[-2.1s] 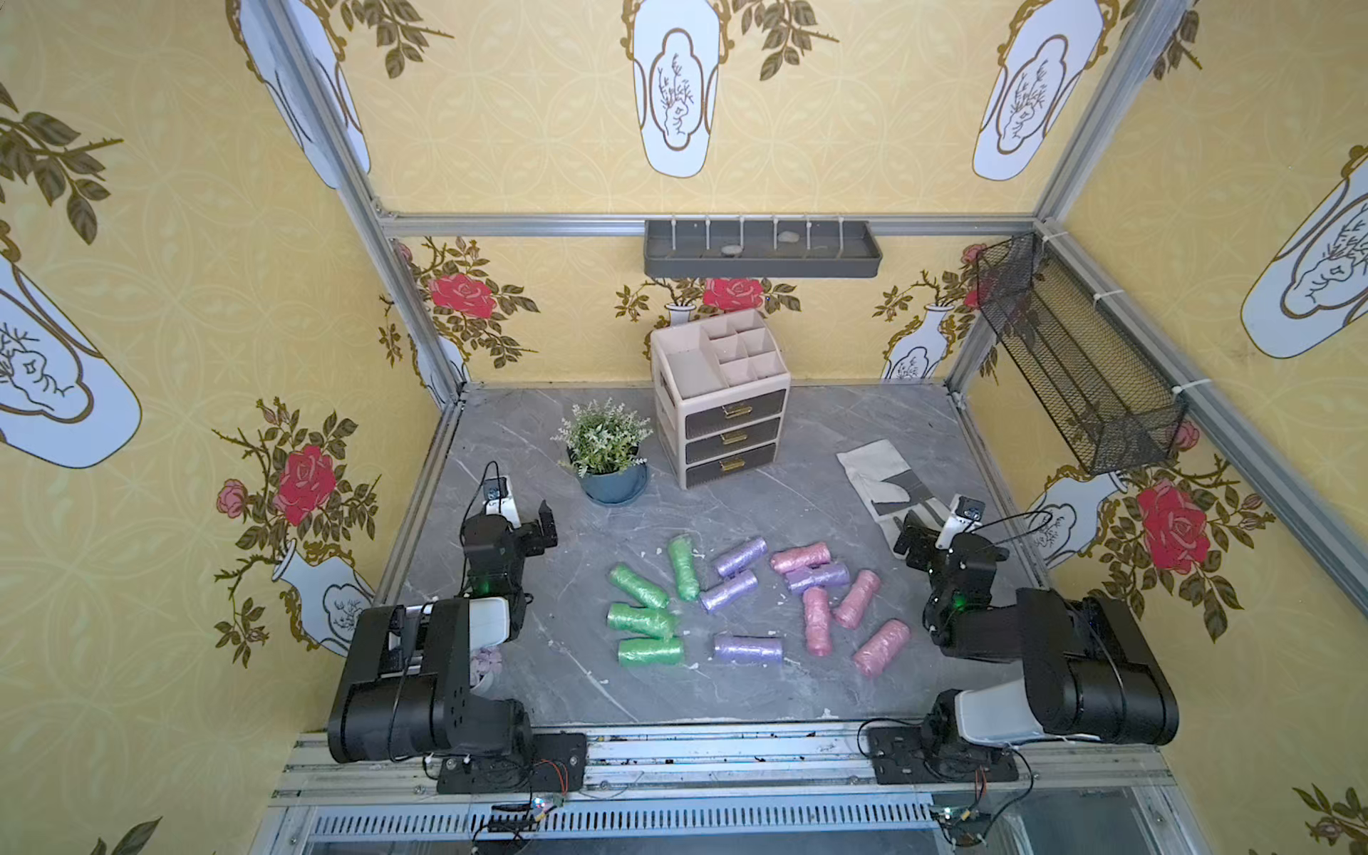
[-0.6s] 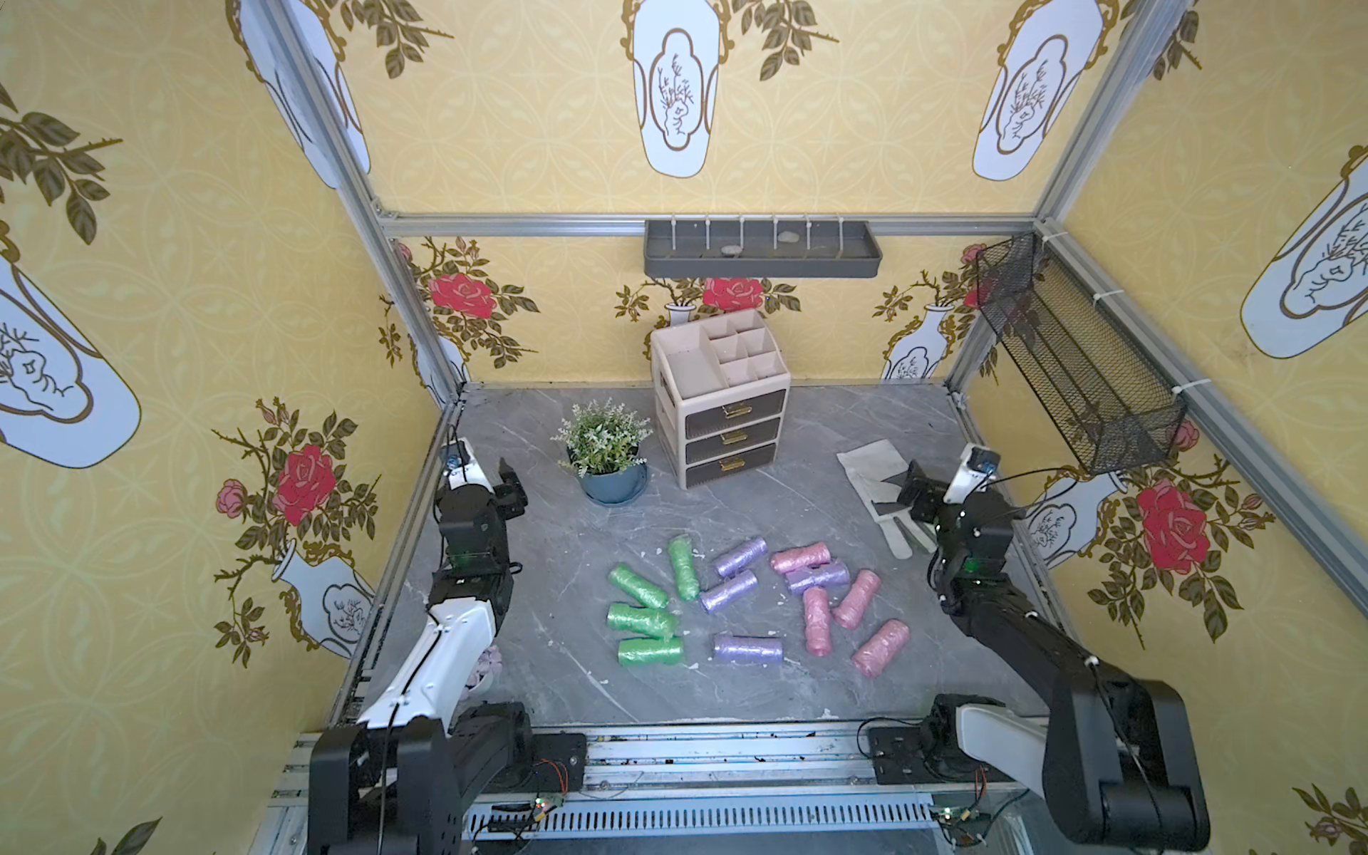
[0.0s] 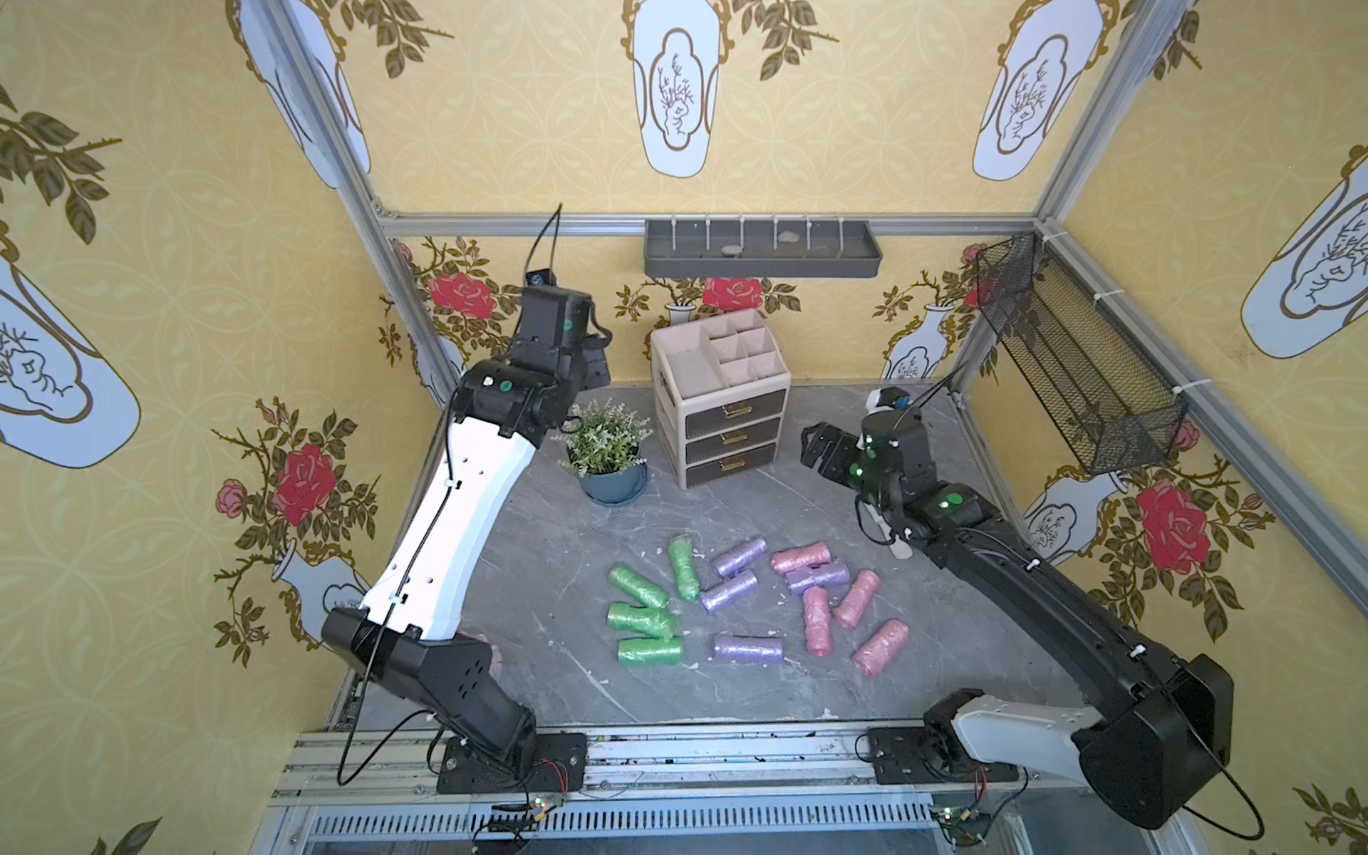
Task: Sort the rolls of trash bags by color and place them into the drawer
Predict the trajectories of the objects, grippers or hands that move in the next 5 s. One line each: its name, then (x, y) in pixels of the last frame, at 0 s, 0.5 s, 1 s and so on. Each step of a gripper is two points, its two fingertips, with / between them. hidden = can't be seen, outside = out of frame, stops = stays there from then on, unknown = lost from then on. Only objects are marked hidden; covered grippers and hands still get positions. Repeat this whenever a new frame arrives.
robot's left gripper: (565, 355)/(584, 351) (647, 368)/(667, 366) (654, 383)/(681, 378) (665, 385)/(683, 381) (672, 388)/(679, 386) (675, 389)/(681, 388) stops
robot's right gripper: (806, 433)/(852, 454) (793, 453)/(835, 480) (802, 455)/(846, 482) (815, 437)/(855, 469) (780, 426)/(793, 446) (754, 409)/(763, 425) (745, 410)/(749, 423) (742, 403)/(742, 414) (743, 402)/(743, 409) (746, 408)/(746, 411) (749, 414)/(750, 418)

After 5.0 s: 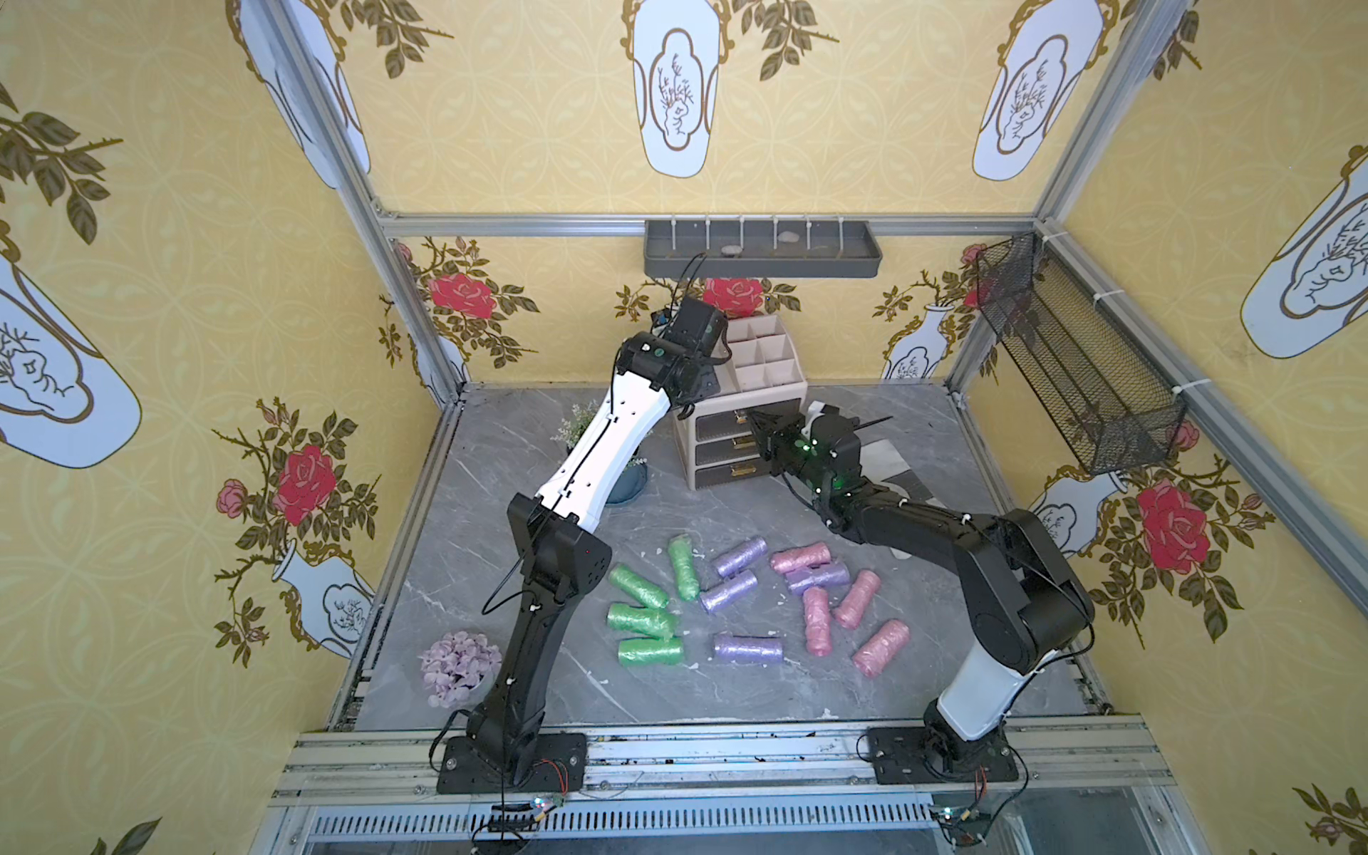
translucent gray drawer with gold handle: (742, 406) (737, 402) (737, 408) (739, 420) (741, 427) (742, 435) (742, 442) (743, 449) stops
robot's right gripper: (749, 414)/(750, 418) (744, 411)/(744, 415) (747, 420)/(748, 425) (755, 438)/(755, 442) (755, 444)/(755, 448) (757, 452)/(758, 456) (758, 462)/(758, 466) (755, 471)/(755, 476) (762, 481)/(763, 486) stops

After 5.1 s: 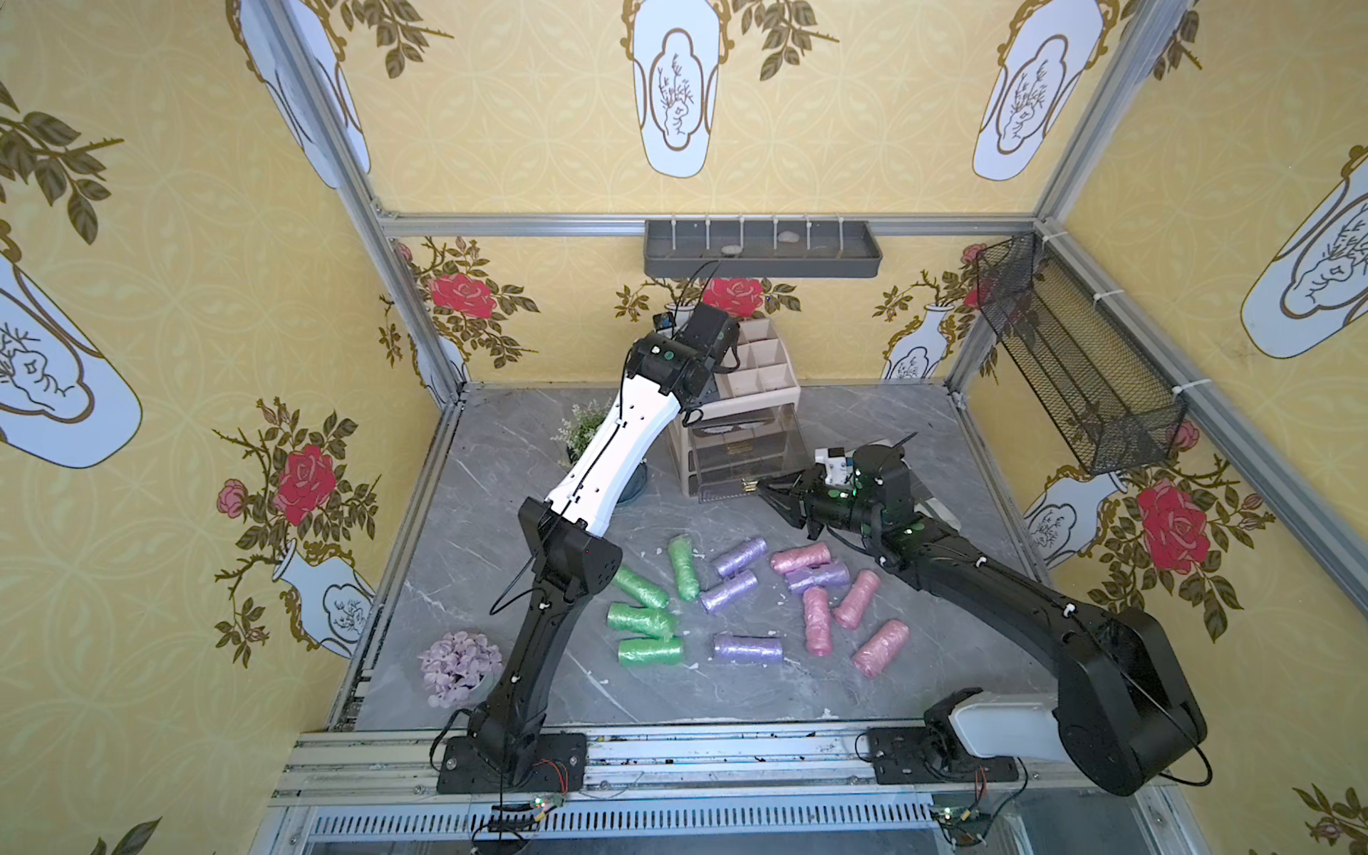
pink trash bag roll: (881, 646) (881, 646) (881, 646) (881, 646) (881, 646) (881, 646) (881, 646) (881, 646) (884, 640) (889, 626) (841, 526)
robot's left gripper: (675, 393)/(680, 392) (674, 392)/(678, 391) (666, 386)/(686, 379) (637, 389)/(673, 378) (552, 446)/(586, 433) (538, 501)/(571, 490) (537, 518)/(570, 506) stops
robot's right gripper: (758, 485)/(760, 493) (764, 479)/(768, 499) (781, 471)/(789, 499) (831, 468)/(841, 501) (867, 531)/(887, 573) (885, 595)/(903, 638) (878, 625)/(895, 661) (871, 631)/(891, 667) (874, 643)/(892, 671) (886, 619)/(895, 635) (858, 520)/(868, 537)

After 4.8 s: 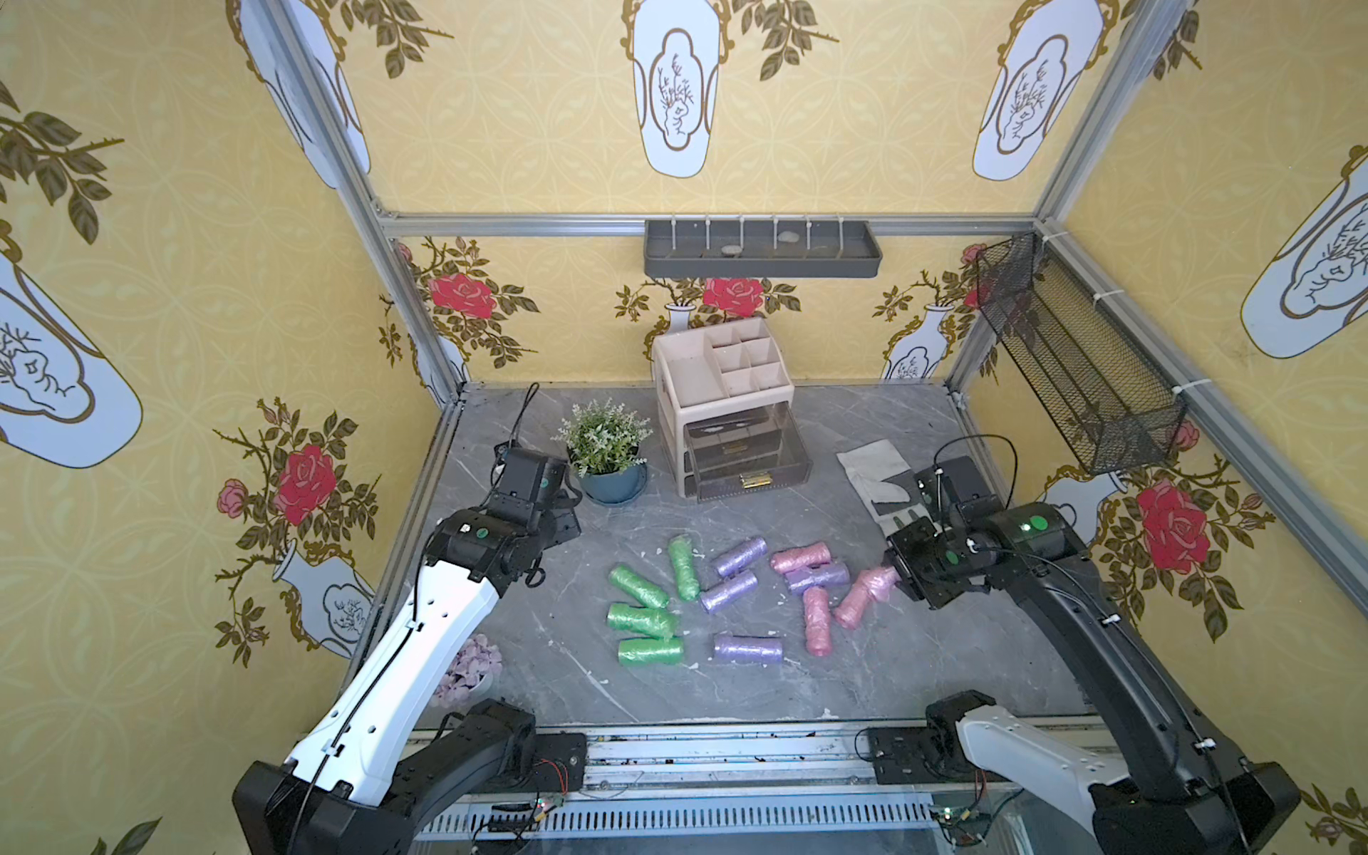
pink trash bag roll: (887, 575) (789, 470) (759, 425) (750, 427) stops
robot's left gripper: (531, 523)/(565, 510) (523, 514)/(558, 501) (521, 518)/(557, 505) (523, 518)/(559, 505) (523, 519)/(560, 506) (523, 518)/(560, 506) (523, 519)/(560, 506) (522, 519)/(558, 506) (527, 526)/(557, 516) (583, 542)/(610, 538) (666, 578)/(694, 580)
robot's right gripper: (884, 563)/(895, 579) (789, 454)/(798, 470) (760, 412)/(766, 428) (749, 414)/(753, 430) (746, 420)/(751, 437) (744, 411)/(749, 428) (742, 405)/(748, 427) (748, 401)/(756, 423) (823, 426)/(834, 449) (872, 529)/(886, 552) (861, 582)/(874, 604)

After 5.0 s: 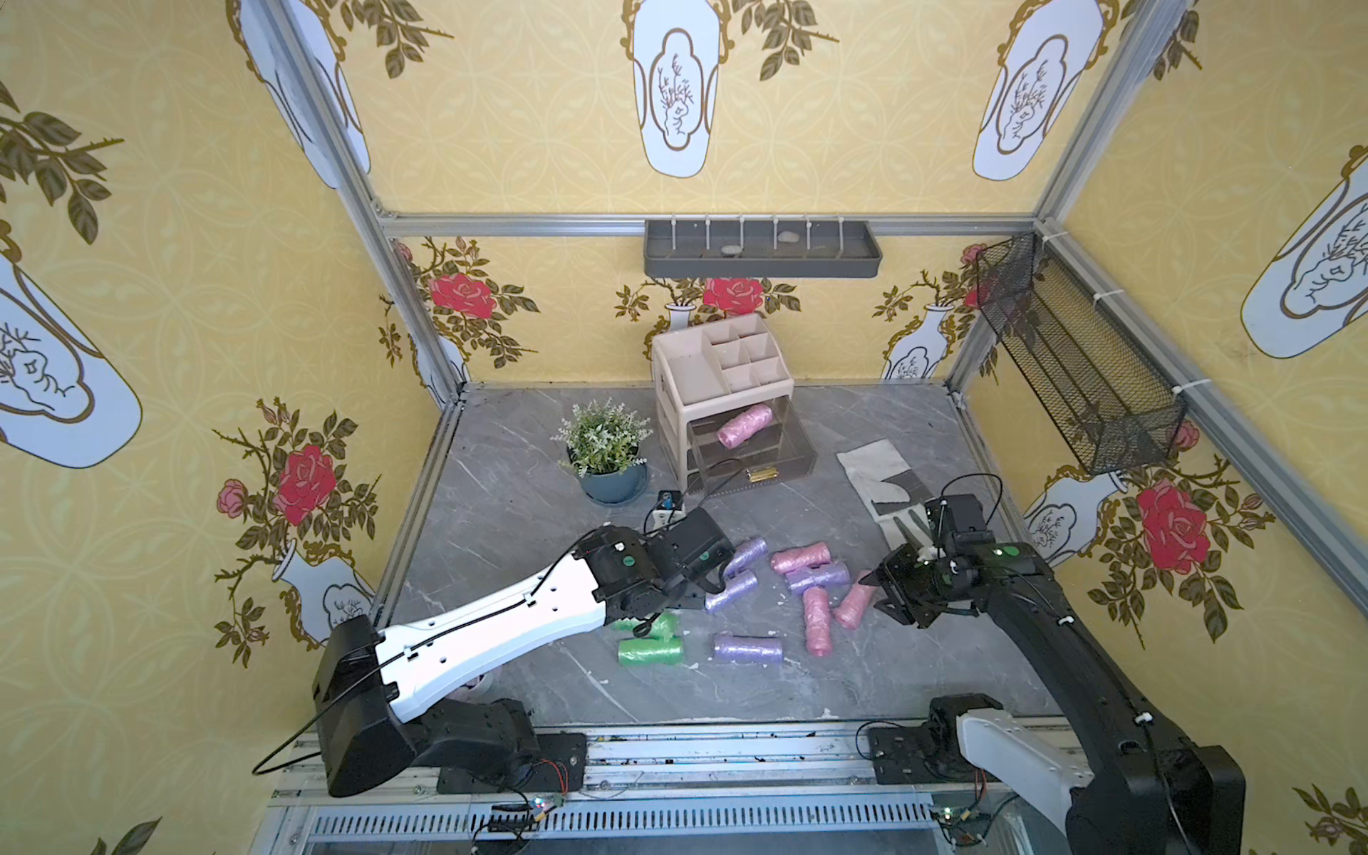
pink trash bag roll: (857, 596) (857, 596) (857, 596) (861, 603) (868, 577) (851, 455) (785, 422) (758, 423) (755, 440) stops
robot's left gripper: (666, 578)/(694, 580) (701, 590)/(728, 591) (712, 596)/(740, 597) (714, 596)/(741, 598) (700, 584)/(729, 584) (663, 566)/(693, 563) (609, 556)/(636, 551) (596, 549)/(623, 543) (598, 553)/(625, 547) stops
robot's right gripper: (861, 582)/(874, 604) (858, 594)/(873, 616) (854, 592)/(872, 617) (851, 600)/(862, 615) (864, 571)/(869, 580) (845, 449)/(850, 458) (770, 399)/(777, 408) (751, 416)/(758, 425) (750, 432)/(758, 442) stops

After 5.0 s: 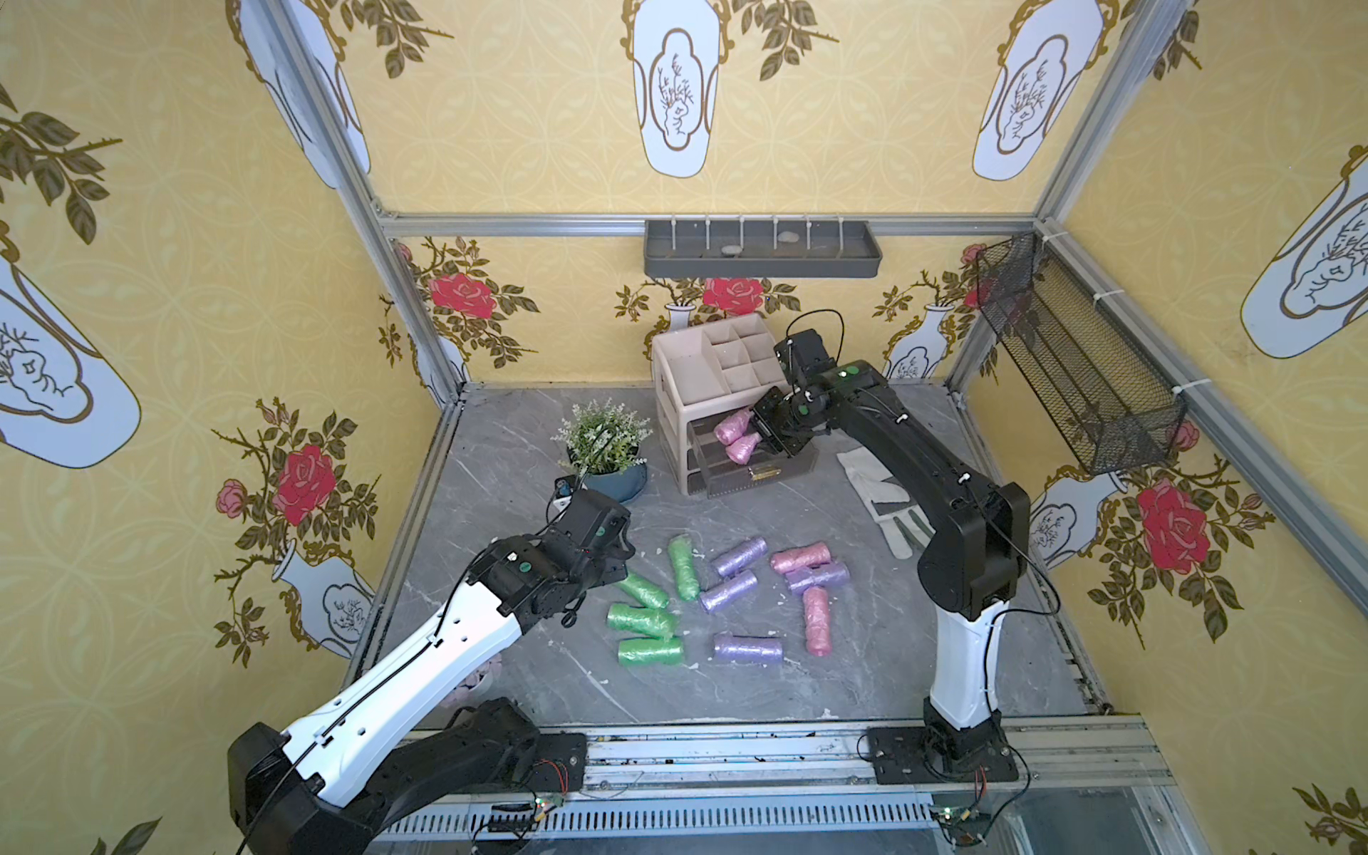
robot's left gripper: (588, 557)/(617, 550) (587, 557)/(616, 549) (587, 557)/(616, 549) (585, 557)/(616, 549) (585, 557)/(616, 550) (587, 553)/(618, 545) (615, 545)/(644, 542) (740, 574)/(771, 581) (803, 616)/(835, 624) (809, 630)/(840, 638) (797, 616)/(826, 626)
robot's right gripper: (747, 432)/(755, 442) (748, 424)/(758, 437) (746, 421)/(759, 438) (743, 412)/(762, 437) (742, 406)/(764, 434) (748, 397)/(770, 426) (806, 396)/(829, 427) (916, 468)/(938, 506) (929, 503)/(948, 542) stops

